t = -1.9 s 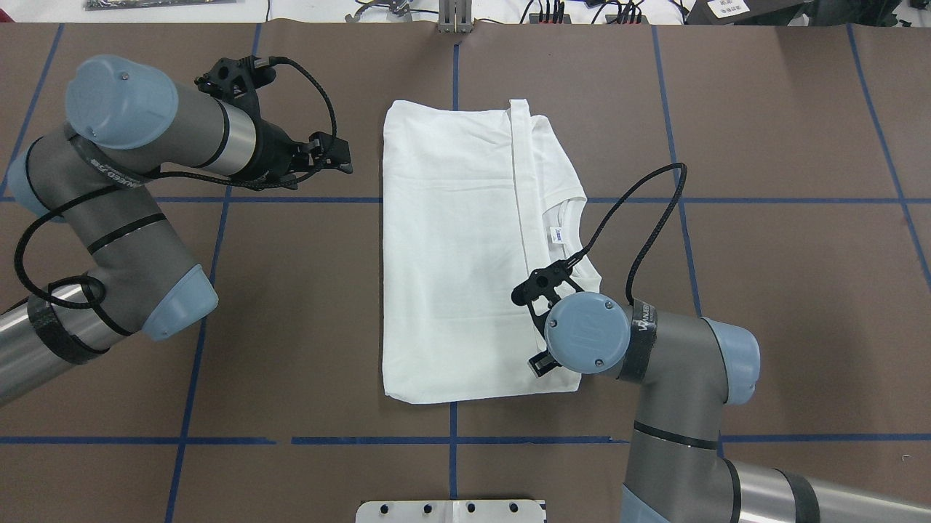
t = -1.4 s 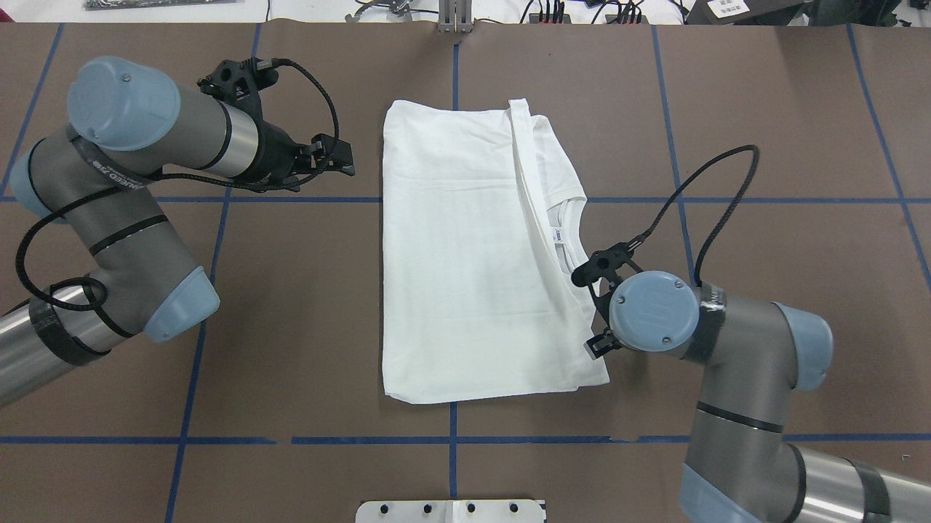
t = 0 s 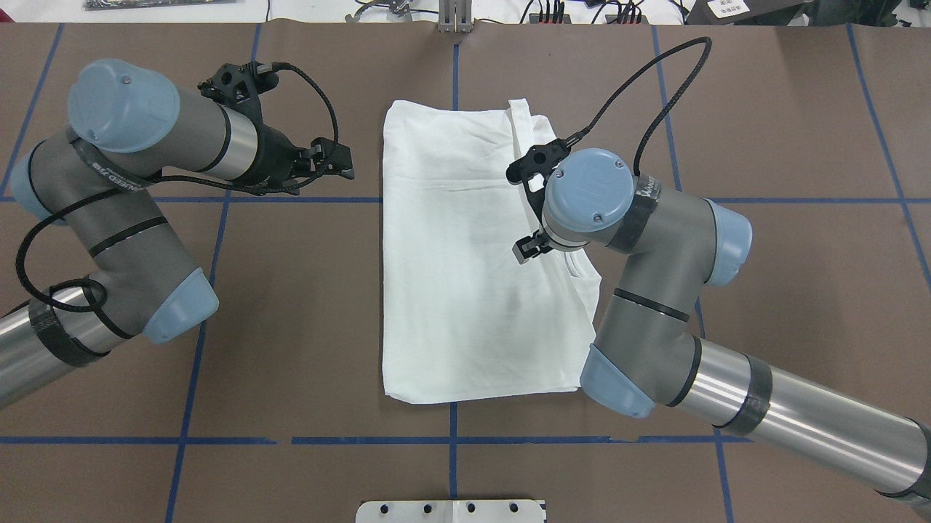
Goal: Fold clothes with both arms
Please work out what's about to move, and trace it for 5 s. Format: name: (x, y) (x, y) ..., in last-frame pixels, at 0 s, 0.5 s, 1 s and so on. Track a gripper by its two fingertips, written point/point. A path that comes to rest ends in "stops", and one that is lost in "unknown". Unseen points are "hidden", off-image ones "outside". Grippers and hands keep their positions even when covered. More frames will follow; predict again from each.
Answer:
robot's left gripper: (300, 187)/(350, 173) (301, 187)/(351, 173) (303, 185)/(354, 171) (305, 185)/(356, 171) (311, 216)/(362, 200) (361, 346)/(411, 324) (377, 399)/(428, 374) (384, 395)/(433, 371) (377, 393)/(426, 369) (379, 393)/(422, 372) (382, 392)/(420, 374)
robot's right gripper: (537, 251)/(585, 225) (530, 245)/(575, 220) (564, 234)/(609, 210) (598, 219)/(643, 195) (597, 226)/(645, 205) (616, 249)/(669, 236) (607, 269)/(663, 263) (601, 276)/(657, 271) stops

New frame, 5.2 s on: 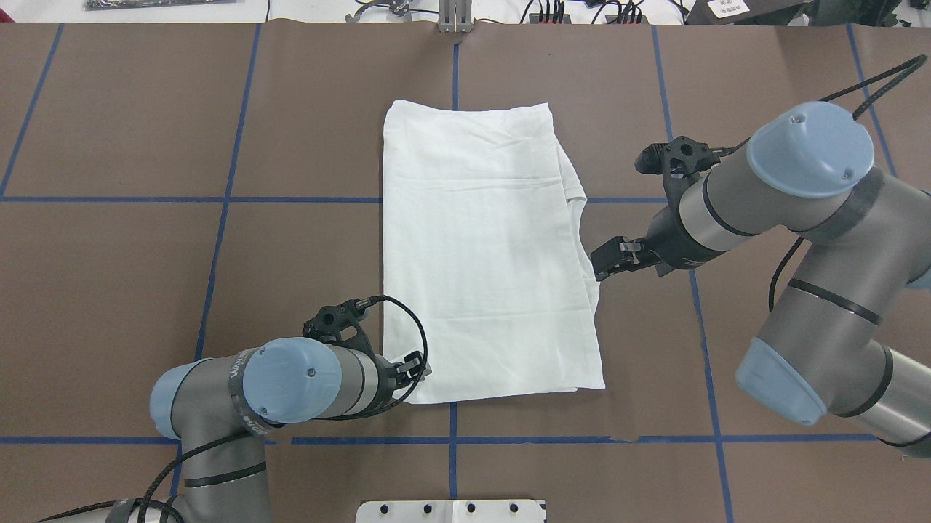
robot's left gripper: (384, 392)/(420, 375) (389, 390)/(416, 377) (394, 387)/(412, 378) (403, 378)/(405, 377) (403, 376)/(405, 375) (402, 373)/(404, 372) stops
robot's right gripper: (599, 275)/(655, 270) (601, 276)/(657, 271) (601, 276)/(657, 271) (587, 284)/(645, 285) (537, 341)/(593, 359) (539, 376)/(593, 400) (542, 373)/(595, 397) (540, 368)/(592, 392) (534, 368)/(585, 392) (534, 374)/(583, 396) (539, 379)/(569, 392)

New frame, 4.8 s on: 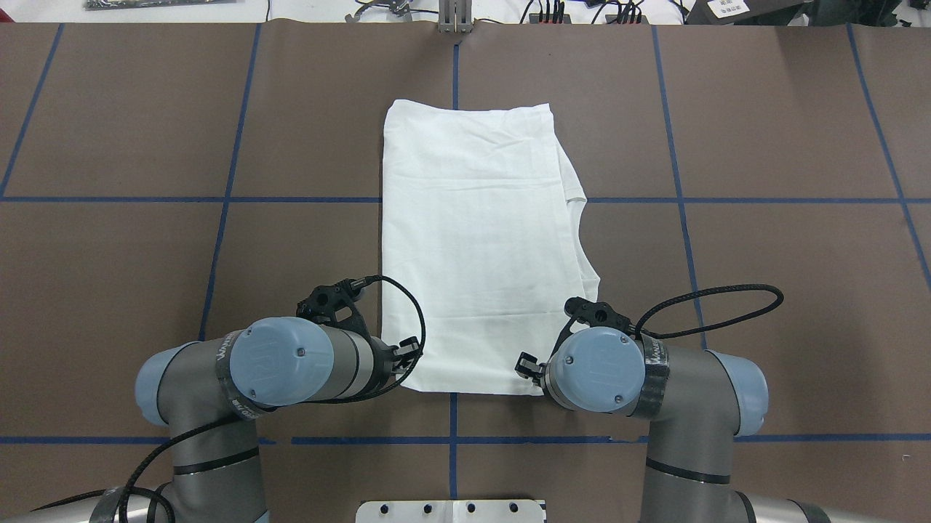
white T-shirt: (484, 253) (484, 253) (483, 255) (478, 277) (469, 316) (459, 355) (455, 357) (454, 331) (454, 313) (454, 307) (454, 301)
robot's left gripper: (399, 366)/(401, 366) (399, 366)/(401, 366) (399, 366)/(401, 365) (396, 375)/(398, 374) (377, 427)/(379, 426) (344, 499)/(346, 498) (345, 421)/(347, 420) (342, 324)/(344, 323) (359, 277)/(361, 276) (379, 239)/(381, 238) (380, 233)/(382, 232)
robot's right gripper: (535, 376)/(579, 396) (541, 380)/(549, 383) (534, 374)/(537, 376) (532, 387)/(535, 389) (519, 443)/(524, 445) (514, 478)/(519, 479) (501, 437)/(506, 439) (500, 353)/(504, 355) (510, 307)/(514, 309) (516, 274)/(520, 276) (507, 264)/(510, 266)

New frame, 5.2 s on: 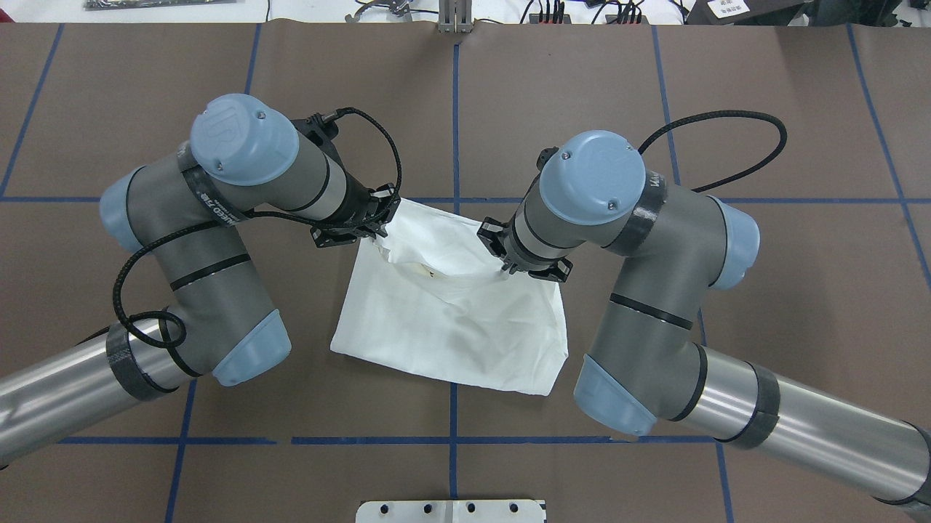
robot's left gripper: (380, 233)/(382, 232) (378, 234)/(380, 233) (378, 233)/(380, 232) (359, 228)/(386, 212) (315, 200)/(364, 173) (202, 153)/(257, 141) (18, 125)/(79, 133) outside outside outside outside
robot's right gripper: (506, 260)/(509, 262) (510, 252)/(514, 254) (511, 254)/(514, 256) (506, 243)/(526, 256) (495, 223)/(546, 253) (585, 171)/(642, 183) (763, 147)/(822, 138) (923, 174)/outside outside outside outside

